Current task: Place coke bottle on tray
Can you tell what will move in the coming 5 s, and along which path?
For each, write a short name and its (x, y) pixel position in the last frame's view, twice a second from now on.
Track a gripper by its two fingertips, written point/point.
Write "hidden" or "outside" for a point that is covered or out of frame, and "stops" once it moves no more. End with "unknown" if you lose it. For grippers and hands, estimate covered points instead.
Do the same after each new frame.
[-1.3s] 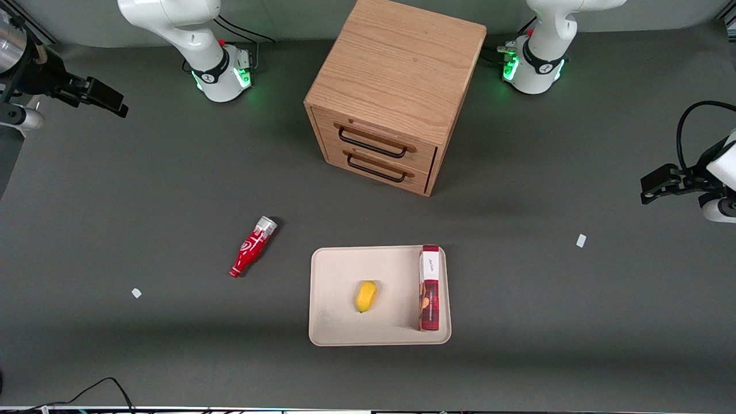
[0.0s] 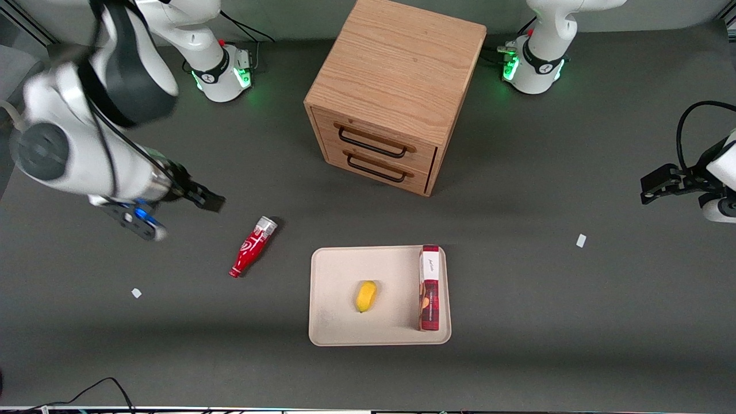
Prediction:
red coke bottle: (254, 245) (254, 245) (249, 247) (243, 249) (235, 250) (237, 248) (299, 268) (328, 285) (328, 285) (331, 284) (334, 284)
gripper: (191, 180)/(222, 201) (232, 214)/(255, 234) (250, 232)/(268, 251) (256, 237)/(268, 248) (226, 236)/(243, 246) (228, 235)/(250, 239) (312, 264)/(330, 265) (323, 275)/(340, 277) (321, 276)/(340, 278) (312, 279)/(341, 281) (305, 286)/(336, 288)

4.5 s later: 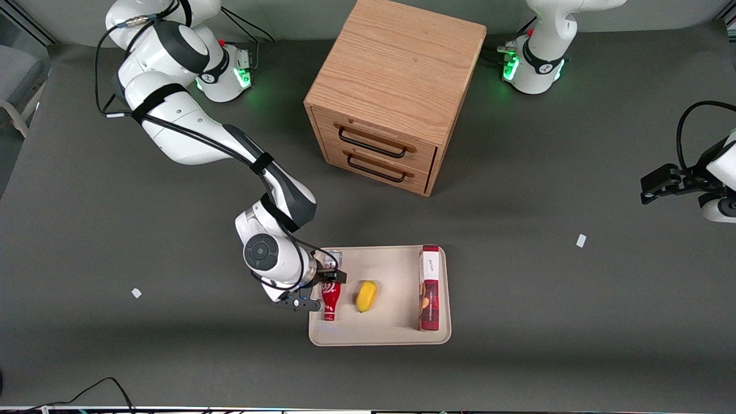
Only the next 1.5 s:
red coke bottle: (331, 284) (334, 284) (341, 284) (347, 284)
gripper: (312, 279)/(341, 281) (303, 285)/(334, 288) (220, 236)/(262, 242) (98, 144)/(142, 158)

